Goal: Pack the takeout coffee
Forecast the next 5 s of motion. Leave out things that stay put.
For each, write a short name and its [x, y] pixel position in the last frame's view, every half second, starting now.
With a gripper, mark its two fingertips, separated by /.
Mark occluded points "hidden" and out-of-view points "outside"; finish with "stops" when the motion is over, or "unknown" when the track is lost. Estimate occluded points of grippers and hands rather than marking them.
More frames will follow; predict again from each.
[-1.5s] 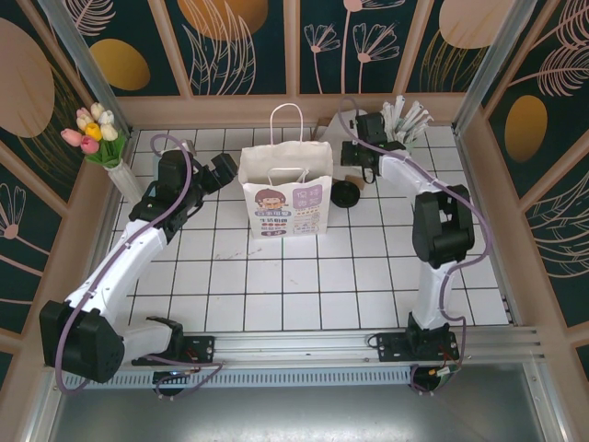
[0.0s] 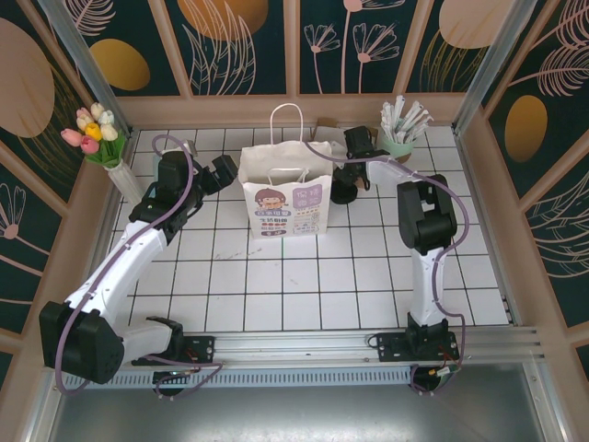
white paper napkin: [343, 149] [344, 145] [343, 113] [315, 115] [298, 137] [288, 138] [287, 152] [286, 162] [285, 168] [287, 178] [287, 180]
robot's left gripper: [201, 178]/[228, 163] [201, 178]/[229, 163] [189, 158]/[218, 144] [256, 129]/[279, 162] [277, 106]/[298, 143] [286, 123]/[286, 123] [272, 139]/[273, 139] [268, 166]/[269, 167] [263, 144]/[277, 161] [187, 140]/[229, 148] [149, 205]/[183, 195]
robot's right gripper: [341, 174]/[348, 164] [344, 160]/[345, 160] [374, 88]/[375, 88] [332, 90]/[332, 90] [294, 107]/[295, 107] [295, 121]/[296, 118] [327, 141]/[354, 112] [319, 179]/[337, 148] [327, 179]/[349, 150] [391, 168]/[427, 165] [426, 205]/[455, 219]

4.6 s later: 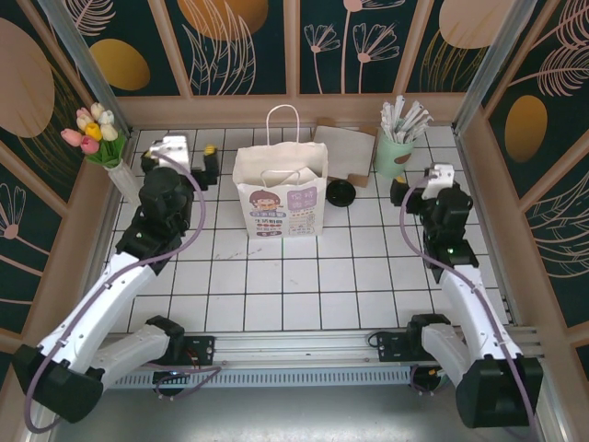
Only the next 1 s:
robot's left gripper: [165, 148]/[207, 147] [150, 205]/[183, 196] [158, 200]/[191, 195]
robot's right gripper: [401, 178]/[437, 179] [423, 203]/[451, 217] [389, 199]/[419, 199]

